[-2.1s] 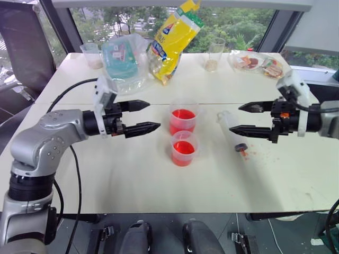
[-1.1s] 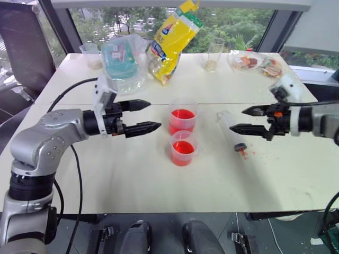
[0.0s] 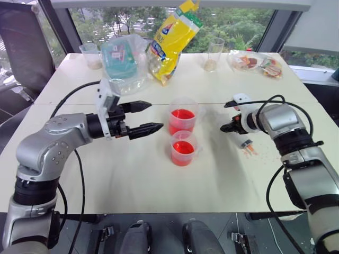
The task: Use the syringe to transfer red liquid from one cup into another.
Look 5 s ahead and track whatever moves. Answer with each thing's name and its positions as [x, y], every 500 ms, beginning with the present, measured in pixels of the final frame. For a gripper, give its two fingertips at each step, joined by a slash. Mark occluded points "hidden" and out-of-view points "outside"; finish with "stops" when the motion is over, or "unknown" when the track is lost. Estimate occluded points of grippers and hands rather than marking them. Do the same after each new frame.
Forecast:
large clear plastic syringe: [237, 130] [215, 73] [190, 80] [185, 96] [183, 98] [182, 99] [183, 99] [183, 97] [182, 95] [180, 93] [184, 102]
left gripper: [153, 105]/[164, 125] [151, 96]/[162, 117] [156, 89]/[167, 110] [169, 74]/[181, 93] [183, 75]/[194, 90] [188, 75]/[191, 79] [189, 73]/[191, 76] [188, 69]/[191, 72] [186, 64]/[191, 70] [175, 56]/[189, 74] [168, 57]/[182, 74]
right gripper: [227, 126]/[220, 129] [214, 65]/[204, 69] [198, 70]/[181, 71] [191, 88]/[175, 92] [190, 91]/[174, 95] [188, 91]/[172, 95] [189, 91]/[173, 94] [189, 91]/[173, 94] [188, 89]/[172, 93] [187, 86]/[170, 91] [190, 94]/[173, 100]

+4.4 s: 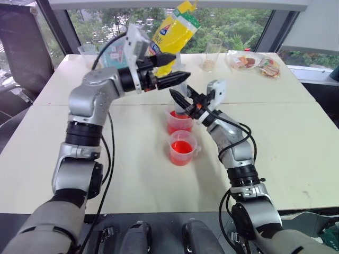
large clear plastic syringe: [180, 91] [184, 100] [188, 109] [188, 114] [188, 114] [188, 115] [186, 114] [184, 114] [183, 116] [185, 111] [190, 88]
left gripper: [176, 56]/[191, 74] [170, 57]/[184, 74] [163, 57]/[177, 74] [168, 58]/[181, 74] [175, 60]/[186, 78] [182, 62]/[191, 80] [186, 70]/[190, 80] [188, 77]/[190, 80] [186, 80]/[188, 84] [179, 75]/[186, 92] [154, 77]/[165, 95]
right gripper: [186, 85]/[169, 89] [189, 93]/[173, 98] [192, 101]/[176, 107] [192, 106]/[176, 114] [191, 107]/[176, 114] [192, 107]/[175, 115] [190, 105]/[174, 113] [189, 103]/[172, 112] [187, 104]/[171, 112] [190, 99]/[173, 106] [193, 78]/[176, 85]

